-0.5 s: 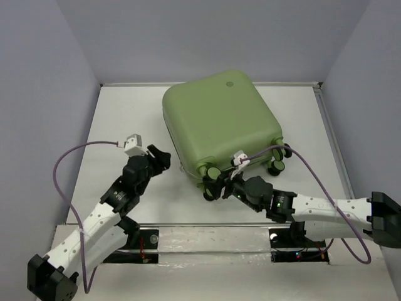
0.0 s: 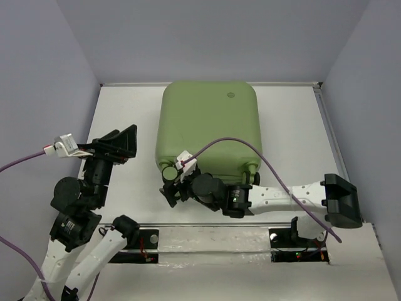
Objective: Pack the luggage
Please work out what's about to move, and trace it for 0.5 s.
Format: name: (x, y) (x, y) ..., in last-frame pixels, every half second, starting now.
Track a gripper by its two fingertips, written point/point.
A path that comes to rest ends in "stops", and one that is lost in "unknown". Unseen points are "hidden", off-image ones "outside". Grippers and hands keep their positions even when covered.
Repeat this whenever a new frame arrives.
robot's left gripper: (118, 128)/(135, 124) (128, 125)/(146, 127)
robot's right gripper: (161, 186)/(177, 171) (229, 152)/(247, 140)

